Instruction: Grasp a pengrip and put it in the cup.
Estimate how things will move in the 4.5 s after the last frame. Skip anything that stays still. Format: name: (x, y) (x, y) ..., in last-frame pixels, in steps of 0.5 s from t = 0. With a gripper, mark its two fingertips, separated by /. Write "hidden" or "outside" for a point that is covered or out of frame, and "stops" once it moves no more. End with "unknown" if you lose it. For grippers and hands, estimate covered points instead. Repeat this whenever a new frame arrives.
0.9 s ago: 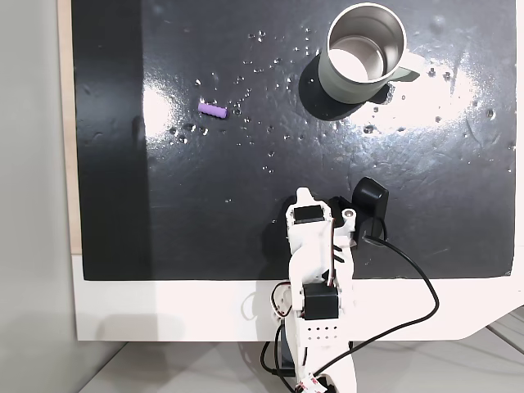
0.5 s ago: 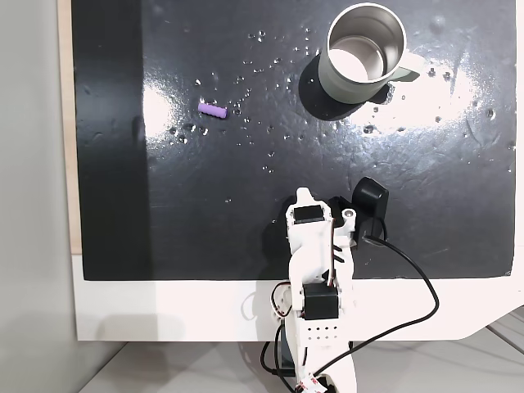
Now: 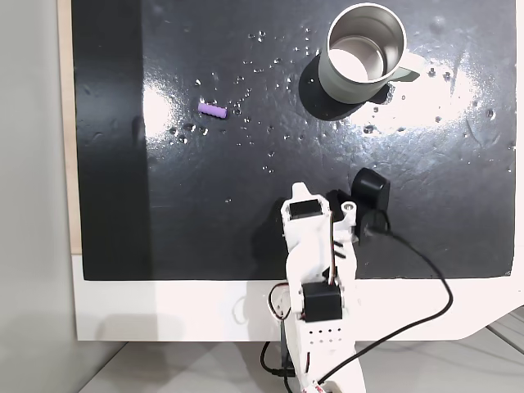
gripper: (303, 185)/(303, 185) (266, 131)/(266, 131) (239, 119)/(239, 119) (238, 109)/(243, 92) (214, 107)/(218, 80) (213, 123)/(216, 98) (216, 122)/(216, 120) (270, 93)/(271, 91) (364, 56)/(365, 55) (374, 43)/(376, 32)

